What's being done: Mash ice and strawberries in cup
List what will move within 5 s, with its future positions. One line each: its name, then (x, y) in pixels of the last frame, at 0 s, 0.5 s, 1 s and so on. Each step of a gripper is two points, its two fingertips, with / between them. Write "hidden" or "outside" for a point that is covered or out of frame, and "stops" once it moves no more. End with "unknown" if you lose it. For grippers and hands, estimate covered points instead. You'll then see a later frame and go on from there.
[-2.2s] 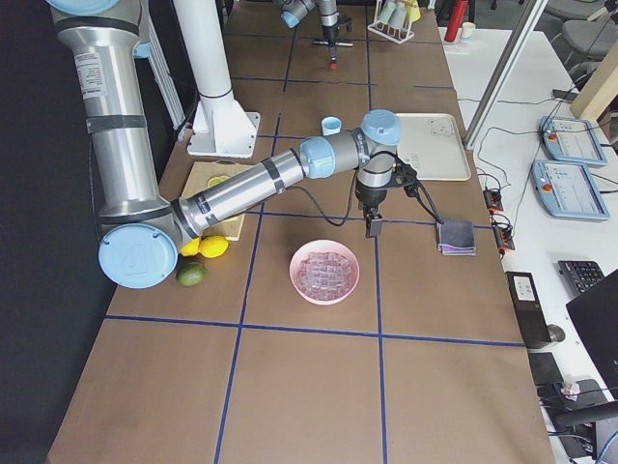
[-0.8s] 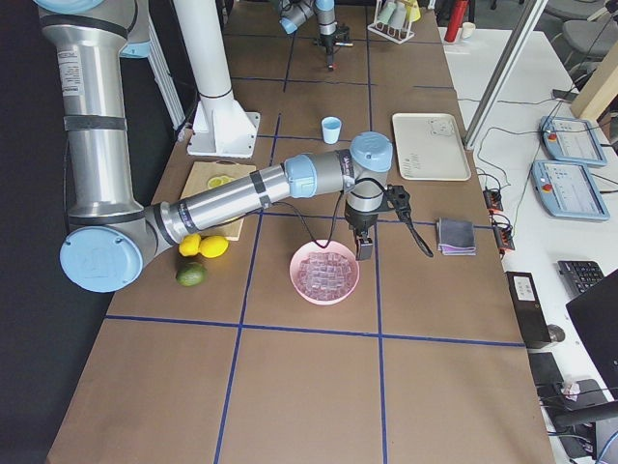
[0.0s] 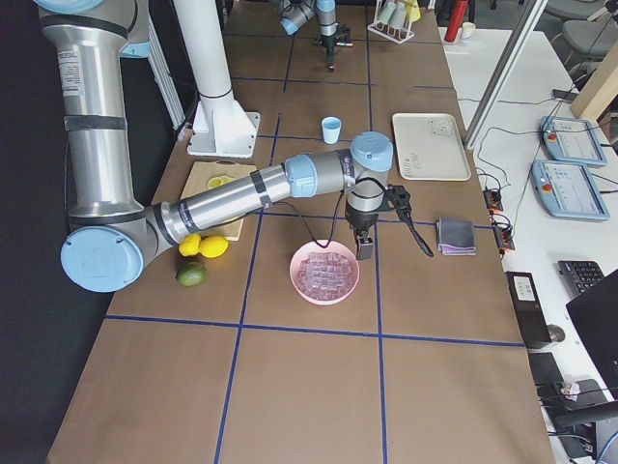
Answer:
red strawberry: (332, 67) (332, 65) (335, 62) (341, 57) (341, 74) (341, 92) (341, 110) (339, 114) (338, 115) (336, 117) hidden
robot's left gripper: (329, 63)/(329, 73) (330, 65)/(330, 71) (332, 63)/(332, 66) (337, 57)/(338, 61) (343, 75)/(346, 78) (346, 100)/(349, 103) (336, 112)/(339, 115) (331, 115)/(334, 118) (329, 115)/(333, 120) (327, 109)/(333, 119) (333, 91)/(338, 101)
robot's right gripper: (353, 230)/(360, 258) (354, 230)/(360, 258) (353, 232)/(359, 260) (344, 259)/(349, 290) (330, 284)/(334, 318) (328, 284)/(330, 319) (329, 283)/(331, 319) (329, 283)/(331, 319) (330, 283)/(331, 319) (330, 284)/(332, 319) (330, 290)/(332, 326)

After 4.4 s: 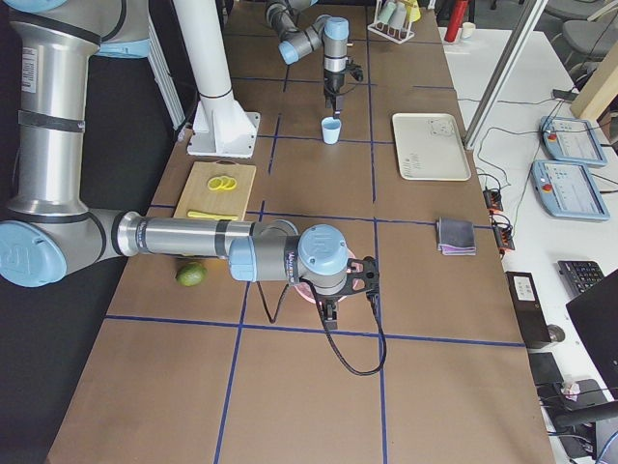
robot's left gripper: (327, 110)/(334, 120) (332, 95)/(337, 105) (346, 59)/(347, 70) (350, 32)/(348, 42) (342, 28)/(339, 38) (340, 36)/(339, 45) stops

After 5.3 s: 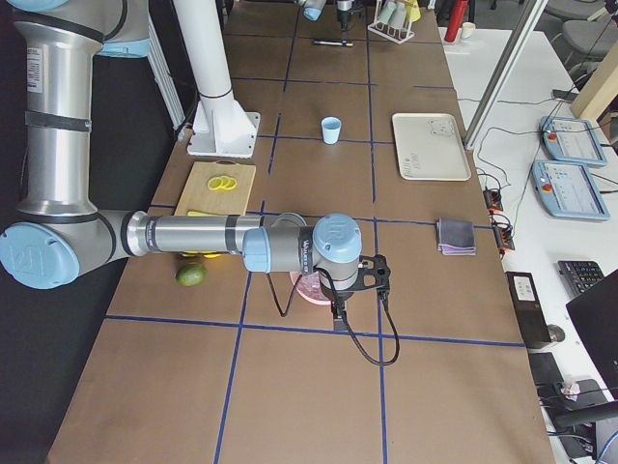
metal muddler with black tip: (333, 43) (333, 43) (333, 43) (333, 43) (333, 43) (339, 36) (346, 27) (353, 20) (354, 29) (355, 39) (354, 49)
robot's left gripper: (341, 40)/(341, 48) (341, 40)/(340, 48) (341, 40)/(340, 48) (340, 40)/(340, 48) (340, 43)/(340, 49) (341, 45)/(341, 47) (348, 38)/(348, 41) (363, 18)/(361, 21) (372, 14)/(370, 17) (369, 21)/(366, 23) (361, 41)/(357, 43)

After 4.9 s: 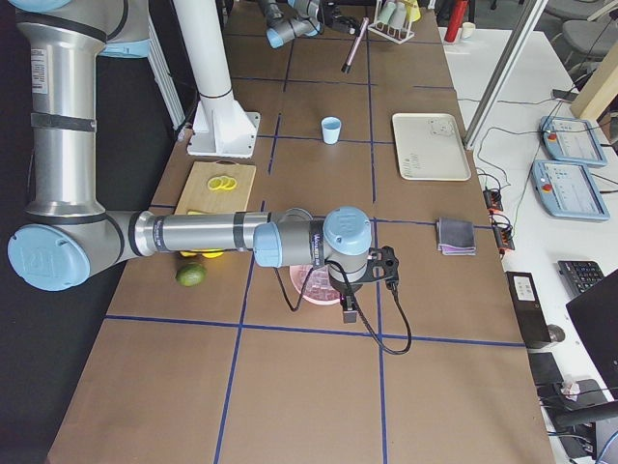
metal muddler with black tip: (355, 45) (350, 58) (346, 68) (342, 78) (338, 87) (336, 94) (337, 99) (337, 104) (337, 107) (338, 105) (343, 93)
robot's left gripper: (363, 33)/(359, 35) (358, 47)/(354, 49) (343, 59)/(340, 62) (340, 63)/(336, 65) (341, 72)/(337, 74) (342, 83)/(338, 86) (342, 87)/(338, 90) (342, 91)/(338, 94) (343, 95)/(339, 98) (343, 93)/(340, 96) (347, 78)/(343, 81)

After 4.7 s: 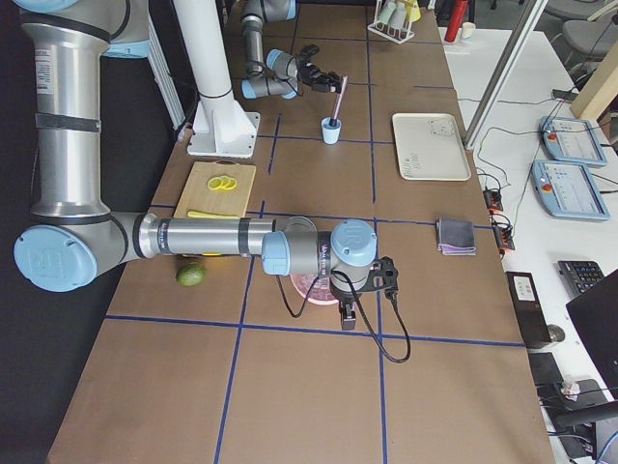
metal muddler with black tip: (339, 102) (346, 85) (354, 68) (355, 57) (355, 49) (351, 42) (342, 40) (340, 39) stops
robot's left gripper: (344, 89)/(341, 91) (348, 68)/(344, 70) (361, 52)/(356, 53) (379, 50)/(376, 51) (375, 46)/(375, 45) (360, 43)/(362, 43) (350, 43)/(350, 44) (348, 43)/(347, 45) stops

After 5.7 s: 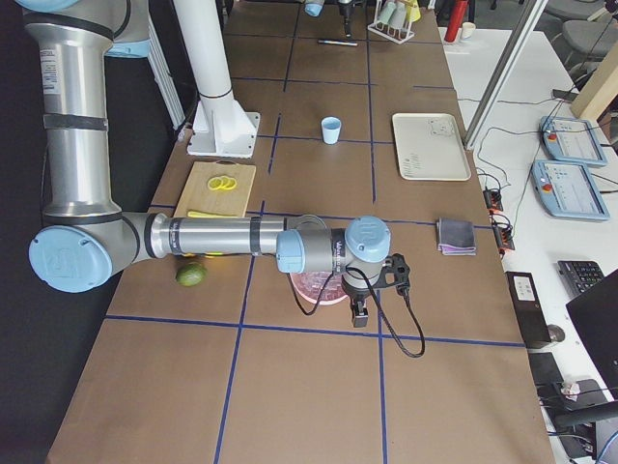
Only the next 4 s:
robot's left gripper: (346, 36)/(346, 42) (347, 33)/(346, 41) (348, 28)/(345, 35) (349, 11)/(346, 18) outside outside stops

